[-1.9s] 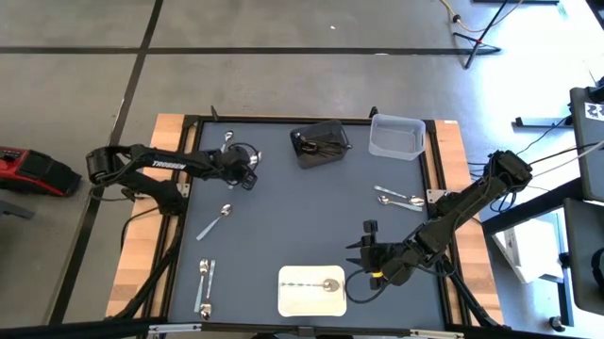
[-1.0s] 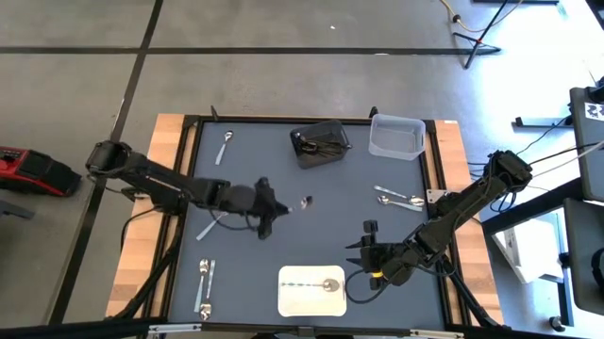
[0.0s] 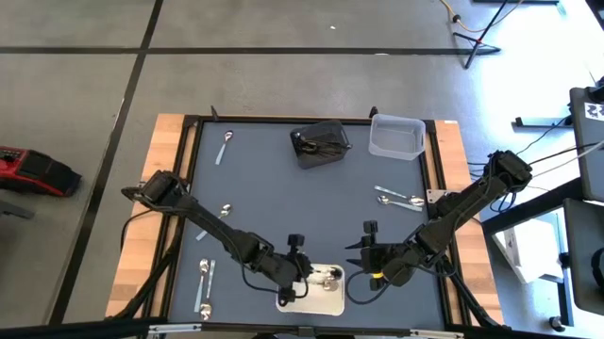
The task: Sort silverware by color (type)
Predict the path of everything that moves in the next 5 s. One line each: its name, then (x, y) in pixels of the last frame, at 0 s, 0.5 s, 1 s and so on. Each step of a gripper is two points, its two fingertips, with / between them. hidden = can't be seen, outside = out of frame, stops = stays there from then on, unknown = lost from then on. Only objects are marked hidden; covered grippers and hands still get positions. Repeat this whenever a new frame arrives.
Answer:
spoon with green patterned handle: (400, 195) (400, 195) (400, 195) (400, 195) (400, 195) (400, 195) (400, 195) (400, 195) (380, 192) (349, 215) (320, 256)
small spoon with pale blue handle: (400, 203) (400, 203) (400, 203) (400, 203) (400, 203) (400, 203) (400, 203) (400, 203) (389, 213) stops
robot's left gripper: (312, 270)/(312, 272) (312, 268)/(312, 271) (312, 268)/(311, 277) (288, 253)/(288, 261) (284, 246)/(284, 254) (284, 245)/(284, 254) (284, 245)/(284, 254) (284, 245)/(284, 254) (284, 245)/(284, 254) (278, 253)/(277, 261) (268, 247)/(268, 255)
robot's right gripper: (347, 260)/(346, 250) (347, 260)/(346, 250) (347, 260)/(346, 249) (365, 224)/(368, 215) (385, 192)/(389, 185) (391, 188)/(398, 178) (388, 192)/(393, 185) (388, 193)/(390, 189) (373, 185)/(373, 185) (337, 212)/(337, 211) (317, 266)/(317, 266)

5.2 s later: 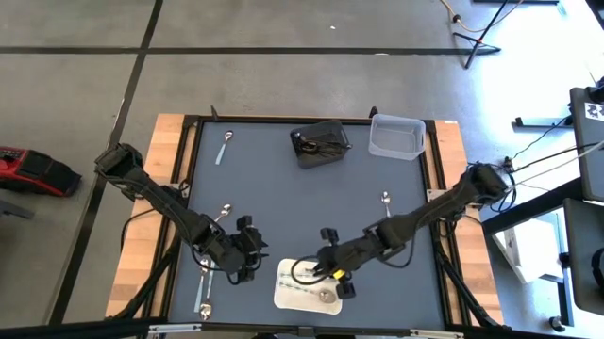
spoon with green patterned handle: (309, 274) (310, 283) (311, 289) stops
spoon with green patterned handle: (209, 290) (209, 290) (209, 290) (209, 290) (212, 287) (218, 283) (230, 282) (265, 282) (299, 287) (302, 286) (304, 286)
robot's left gripper: (268, 247)/(268, 255) (268, 248)/(268, 256) (233, 276)/(235, 282) (211, 274)/(216, 279) (213, 278)/(217, 283) (221, 279)/(222, 279) (239, 278)/(240, 279) (279, 281)/(279, 283) (310, 289)/(310, 291) (313, 289)/(312, 292) (298, 284)/(296, 294)
robot's right gripper: (314, 273)/(314, 272) (311, 281)/(310, 274) (336, 286)/(334, 275) (348, 292)/(347, 281) (344, 293)/(344, 282) stops

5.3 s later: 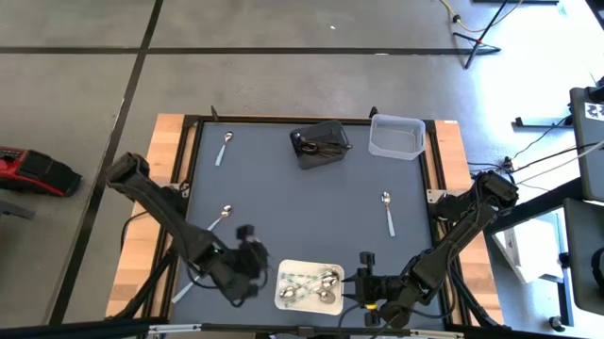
small spoon with pale blue handle: (214, 222) (214, 222) (214, 222) (214, 222) (221, 221) (256, 222) (277, 219) (287, 213) (290, 208) (308, 188) (334, 163)
robot's left gripper: (269, 257)/(270, 266) (227, 226)/(231, 233) (213, 219)/(218, 224) (211, 224)/(215, 229) (223, 223)/(223, 224) (262, 217)/(263, 219) (292, 215)/(292, 218) (294, 208)/(294, 211) (293, 201)/(294, 203) (290, 201)/(292, 208) (275, 195)/(277, 203)
robot's right gripper: (342, 293)/(342, 282) (343, 293)/(342, 282) (343, 293)/(342, 282) (343, 293)/(342, 282) (343, 296)/(342, 284) (343, 263)/(344, 251) (314, 226)/(320, 208) (297, 213)/(304, 198) (297, 199)/(299, 196) (307, 190)/(307, 190) (354, 143)/(354, 143)

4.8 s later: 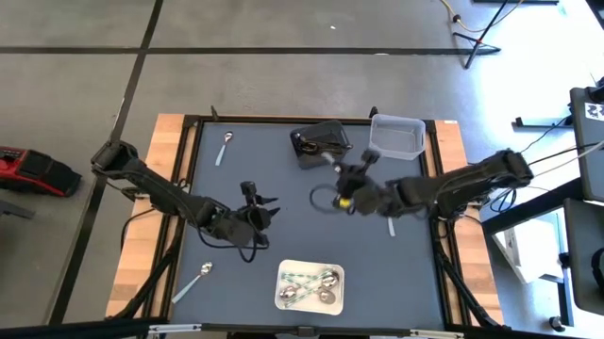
small spoon with pale blue handle: (334, 163) hidden (394, 135) stops
robot's right gripper: (334, 162)/(334, 162) (380, 131)/(380, 131) (403, 122)/(404, 122) (402, 129)/(402, 128) (390, 138)/(397, 131) (368, 173)/(374, 165) (379, 204)/(385, 196) (382, 217)/(389, 210) (384, 215)/(385, 214) (379, 206)/(379, 206) (381, 168)/(382, 167)

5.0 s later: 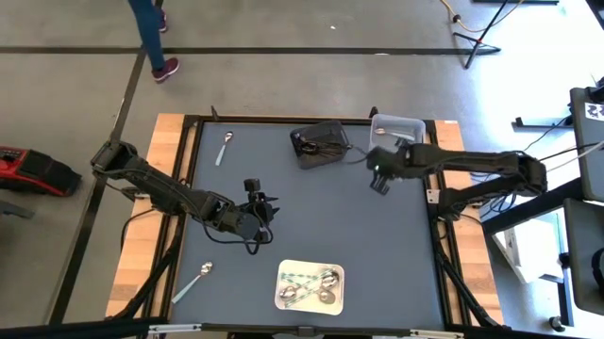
robot's left gripper: (278, 199)/(280, 208) (278, 199)/(280, 208) (278, 199)/(280, 208) (272, 193)/(274, 201) (239, 149)/(245, 155) (220, 145)/(226, 148) (219, 151)/(226, 154) (220, 155)/(226, 158) (220, 155)/(226, 159) (215, 150)/(221, 153) (219, 154)/(222, 157)
robot's right gripper: (381, 168)/(382, 167) (386, 127)/(386, 127) (397, 127)/(398, 126) (392, 130)/(399, 125) (372, 137)/(378, 131) (353, 172)/(356, 164) (348, 176)/(351, 168) (347, 178)/(350, 170) stops

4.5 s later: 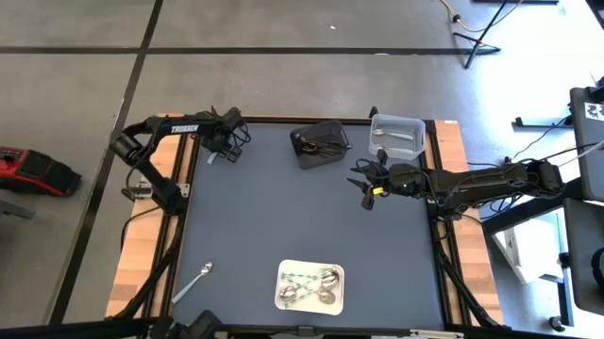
small spoon with pale blue handle: (220, 148) (221, 149) (226, 153) (253, 162) (270, 178) (281, 201) (284, 213) (285, 222) (287, 217) (331, 185) hidden
robot's left gripper: (215, 150)/(221, 153) (219, 154)/(222, 157) (225, 156)/(226, 157) (248, 158)/(249, 159) (280, 182)/(281, 184) (287, 204)/(287, 206) (290, 222)/(290, 225) (291, 223)/(290, 225) (291, 219)/(290, 224) (277, 205)/(276, 212) (276, 197)/(276, 204)
robot's right gripper: (347, 178)/(350, 170) (347, 181)/(349, 172) (346, 183)/(348, 175) (343, 190)/(345, 182) (332, 198)/(332, 182) (324, 214)/(320, 197) (307, 224)/(304, 207) (291, 228)/(288, 213) (290, 217)/(290, 216) (319, 182)/(319, 182) (372, 137)/(372, 137)

